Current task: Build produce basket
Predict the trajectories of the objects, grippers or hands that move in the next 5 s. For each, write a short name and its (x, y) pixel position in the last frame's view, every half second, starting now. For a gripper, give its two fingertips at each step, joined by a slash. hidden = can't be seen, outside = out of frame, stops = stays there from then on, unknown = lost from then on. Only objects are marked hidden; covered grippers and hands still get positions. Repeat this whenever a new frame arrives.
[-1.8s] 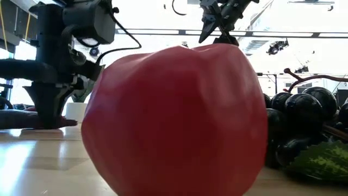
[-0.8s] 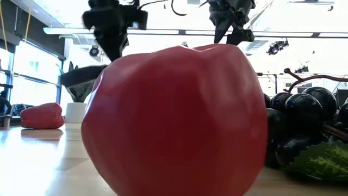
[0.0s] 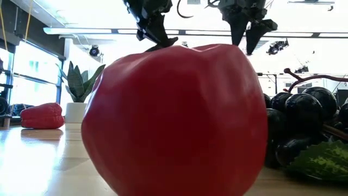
robot's left gripper: (167, 48)/(168, 48) (173, 61)/(173, 61) (176, 67)/(177, 66) (176, 66)/(180, 64) (177, 50)/(181, 45) (180, 30)/(185, 22) (183, 23)/(187, 13) (184, 19)/(187, 8) (184, 16)/(187, 4) stops
robot's right gripper: (235, 49)/(248, 54) (246, 41)/(264, 47) (275, 27)/(296, 34) (322, 6)/(344, 16) outside outside outside outside outside outside outside

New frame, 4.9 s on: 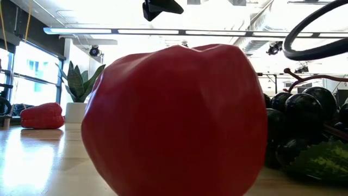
robot's left gripper: (184, 16)/(187, 4) (184, 17)/(187, 6) (171, 14)/(174, 12) (157, 18)/(160, 18) (144, 33)/(146, 33) (138, 38)/(143, 35) (125, 43)/(131, 40) (117, 43)/(124, 38) (117, 42)/(124, 37) (117, 42)/(124, 38) (110, 51)/(113, 48)
robot's right gripper: outside outside (284, 70)/(291, 70) (226, 57)/(232, 59) (191, 51)/(196, 54) (188, 58)/(191, 60) (184, 72)/(186, 73) (184, 93)/(185, 92) (184, 98)/(186, 98) (184, 93)/(188, 94) (188, 86)/(194, 88)

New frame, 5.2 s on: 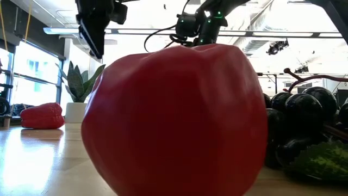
robot's left gripper: (101, 60)/(104, 57) (78, 66)/(79, 63) (47, 67)/(48, 62) (4, 60)/outside outside outside outside outside outside outside outside
robot's right gripper: (190, 85)/(196, 87) (189, 76)/(197, 78) (196, 76)/(203, 78) (197, 76)/(202, 78) (199, 68)/(203, 71) (199, 66)/(203, 69) (199, 65)/(203, 68) (199, 56)/(203, 63) (202, 45)/(208, 55) (198, 42)/(205, 52) (198, 42)/(205, 52)

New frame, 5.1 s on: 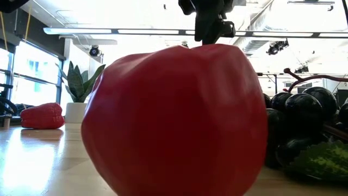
small green fruit: hidden hidden hidden hidden hidden hidden hidden (32, 67) (92, 41) (120, 46) (129, 50)
robot's left gripper: outside outside outside outside outside outside outside (57, 79)/(36, 76) (107, 48)/(101, 46) (124, 49)/(125, 48) (137, 53)/(140, 54)
robot's right gripper: (198, 42)/(205, 52) (198, 42)/(205, 52) (198, 42)/(205, 52) (197, 41)/(204, 52) (197, 41)/(203, 52) (197, 41)/(203, 52) (197, 41)/(203, 52) (195, 40)/(202, 51) (192, 39)/(199, 50) (192, 39)/(198, 50) (188, 39)/(195, 50)

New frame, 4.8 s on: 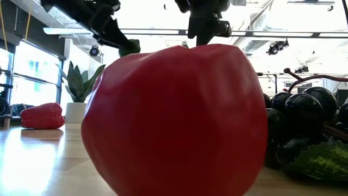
bunch of dark grapes: (304, 131) (304, 131) (304, 131) (304, 131) (304, 131) (304, 131) (304, 131) (304, 131) (304, 131) (307, 131) (312, 132)
robot's left gripper: (131, 50)/(134, 49) (150, 57)/(153, 56) (161, 57)/(166, 57) (160, 58)/(166, 57) (147, 49)/(150, 48) (131, 39)/(131, 37) (128, 38)/(126, 35) (128, 36)/(125, 31) (128, 34)/(123, 29) stops
robot's right gripper: (191, 39)/(198, 50) (183, 36)/(189, 47) (181, 35)/(188, 47) (181, 35)/(188, 47) (183, 29)/(191, 43) (193, 15)/(209, 38) outside/(247, 20) outside/(305, 24) outside/(312, 34) (280, 81)/(323, 101) (285, 152)/(332, 153)

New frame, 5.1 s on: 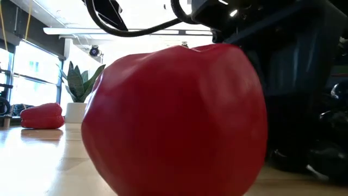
bunch of dark grapes: (313, 132) (294, 111) (275, 90) (256, 70) (229, 56) (215, 50) hidden hidden hidden hidden hidden
robot's left gripper: (128, 33)/(123, 27) (128, 33)/(123, 28) (128, 33)/(123, 28) (128, 33)/(123, 28) (128, 33)/(123, 28) (128, 33)/(123, 27) (127, 34)/(123, 27) (121, 38)/(120, 30) (111, 45)/(113, 40) stops
robot's right gripper: (288, 154)/(332, 154) (314, 148)/(321, 147) (287, 99)/(292, 99) (250, 70)/(255, 70) (227, 57)/(230, 57) (213, 46)/(215, 46) (206, 57)/(208, 57) (204, 74)/(205, 74) (203, 86)/(205, 86) (205, 83)/(213, 83) (202, 81)/(211, 81)

